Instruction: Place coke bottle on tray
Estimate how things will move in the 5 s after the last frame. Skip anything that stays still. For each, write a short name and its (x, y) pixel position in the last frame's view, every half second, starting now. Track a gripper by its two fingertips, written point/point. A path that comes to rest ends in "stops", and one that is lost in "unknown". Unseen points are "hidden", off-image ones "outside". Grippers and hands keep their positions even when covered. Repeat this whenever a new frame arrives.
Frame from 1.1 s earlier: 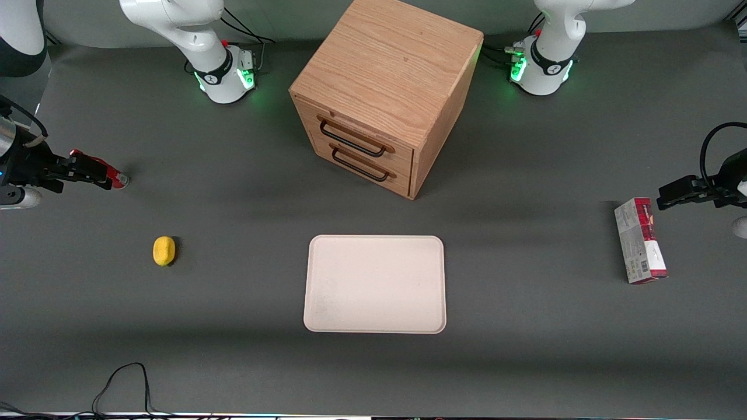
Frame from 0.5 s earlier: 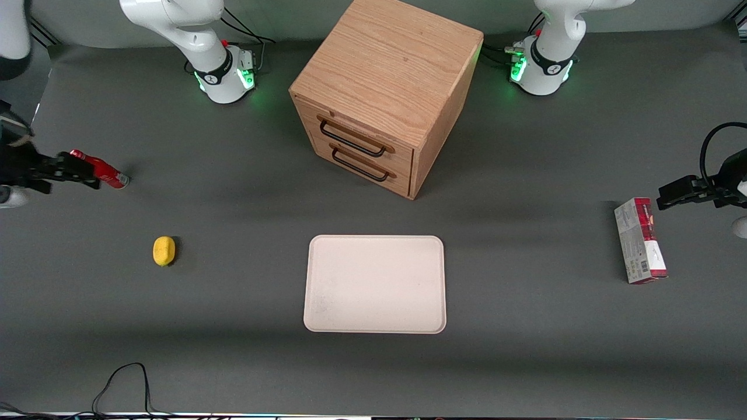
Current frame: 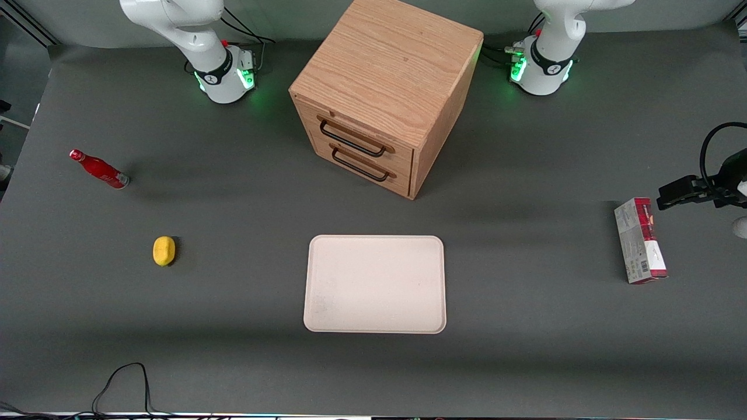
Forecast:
red coke bottle: (103, 171) (103, 171) (103, 171) (103, 171) (103, 171) (103, 171) (103, 171) (103, 171) (59, 161) (27, 159) (21, 172)
gripper: outside outside outside/(17, 106) (18, 133)/(52, 132) (43, 148)/(75, 147) (62, 153)/(92, 152) (65, 155)/(94, 154) (80, 160)/(90, 159) (54, 157)/(65, 155) outside outside

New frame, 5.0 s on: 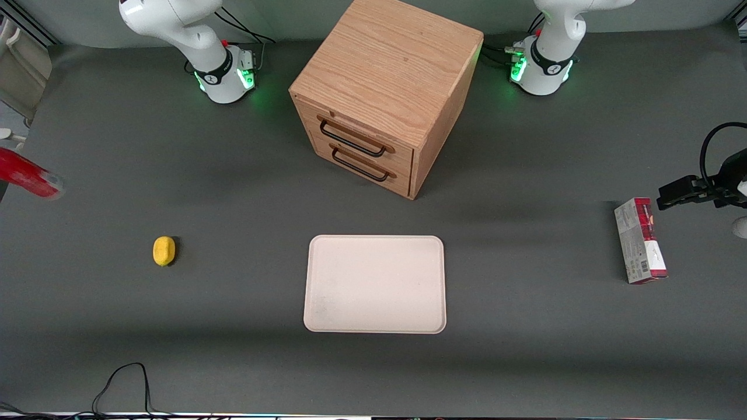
red coke bottle: (21, 173) (139, 214) (244, 225) (287, 244) (305, 275) (316, 295) stops
gripper: outside (109, 214)/(126, 208) (233, 207)/(248, 199) (276, 249)/(289, 242) (301, 289)/(312, 283) (302, 292)/(318, 283) (285, 291)/(322, 273) (211, 235)/(258, 222) (100, 199)/(145, 196) (76, 190)/(119, 188) (73, 191)/(117, 189)

